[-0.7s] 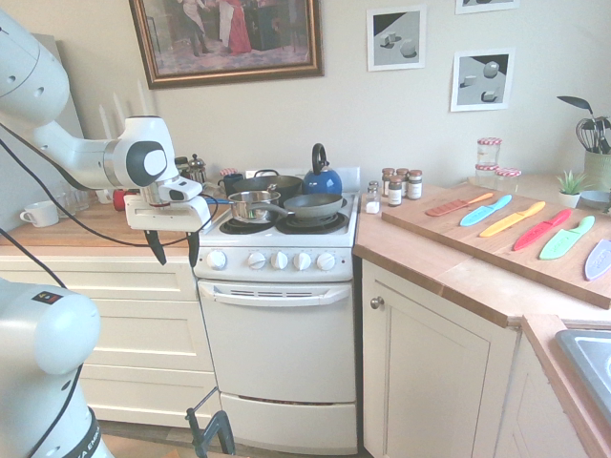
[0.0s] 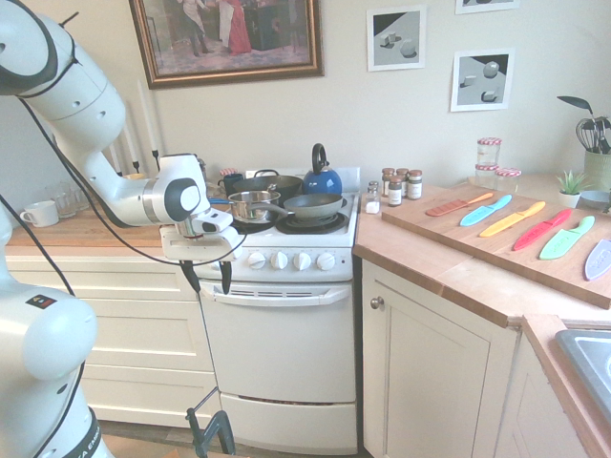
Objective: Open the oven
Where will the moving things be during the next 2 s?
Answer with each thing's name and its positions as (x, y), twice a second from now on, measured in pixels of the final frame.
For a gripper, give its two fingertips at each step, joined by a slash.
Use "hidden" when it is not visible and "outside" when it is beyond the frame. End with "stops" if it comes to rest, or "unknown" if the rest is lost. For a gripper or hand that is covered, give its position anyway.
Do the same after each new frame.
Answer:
robot gripper: (198, 292)/(226, 294) (219, 298)/(245, 300) (232, 295)/(257, 297) (240, 306)/(267, 308) (247, 321)/(277, 323)

